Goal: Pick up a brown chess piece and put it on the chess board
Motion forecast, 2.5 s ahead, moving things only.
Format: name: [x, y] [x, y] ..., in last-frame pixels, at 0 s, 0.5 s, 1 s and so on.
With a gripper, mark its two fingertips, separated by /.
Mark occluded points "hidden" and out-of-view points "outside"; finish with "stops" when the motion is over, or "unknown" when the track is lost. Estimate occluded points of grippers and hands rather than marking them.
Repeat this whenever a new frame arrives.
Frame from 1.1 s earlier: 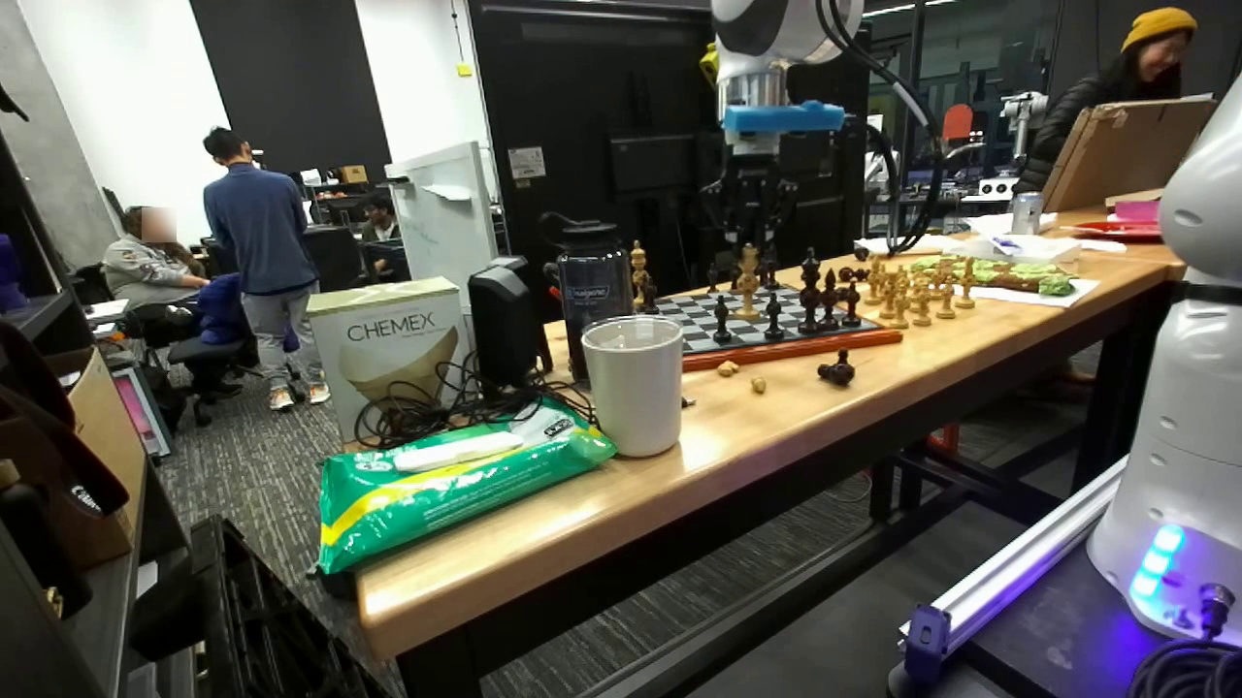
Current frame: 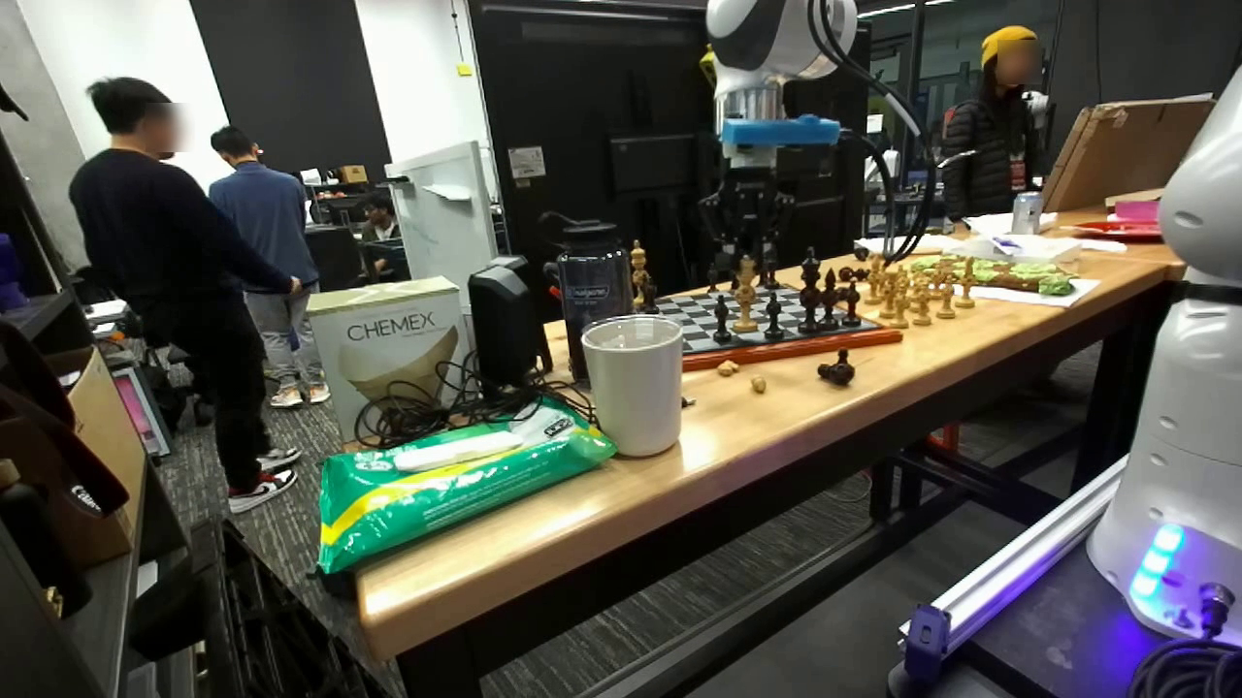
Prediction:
robot gripper: [737, 271]/[757, 269] [720, 266]/[771, 262] [712, 246]/[780, 242] [722, 186]/[792, 183] [731, 126]/[805, 123] [737, 85]/[813, 83]

